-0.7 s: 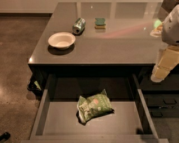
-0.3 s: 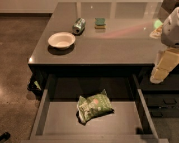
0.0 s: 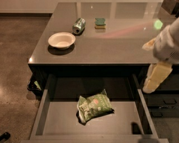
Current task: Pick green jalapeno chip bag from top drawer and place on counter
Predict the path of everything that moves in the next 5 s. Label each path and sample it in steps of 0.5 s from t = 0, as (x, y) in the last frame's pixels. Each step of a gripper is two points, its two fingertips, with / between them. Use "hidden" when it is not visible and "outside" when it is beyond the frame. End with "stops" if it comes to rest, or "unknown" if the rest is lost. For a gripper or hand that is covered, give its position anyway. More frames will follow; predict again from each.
robot gripper: (147, 92)/(143, 48) (133, 104)/(129, 64) (127, 109)/(123, 71) (122, 112)/(118, 75) (113, 116)/(109, 80) (109, 120)/(104, 83) (106, 121)/(101, 85) (101, 120)/(95, 85) (98, 118)/(92, 84) (97, 117)/(92, 86) (94, 114)/(91, 91)

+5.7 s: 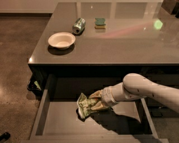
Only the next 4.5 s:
green jalapeno chip bag: (93, 104) (94, 100) (91, 85) (88, 71) (88, 68) (91, 54) (89, 45) (88, 44) stops
white paper bowl: (62, 40) (62, 40) (62, 40) (62, 40) (62, 40) (62, 40) (62, 40) (57, 39) (56, 38) (56, 38)
robot gripper: (91, 109)/(89, 97) (92, 103)/(90, 95) (89, 87)/(87, 80) (86, 72)/(84, 65) (86, 70)/(84, 63) (89, 55)/(87, 48) (87, 47)/(85, 40) (86, 48)/(84, 41) stops

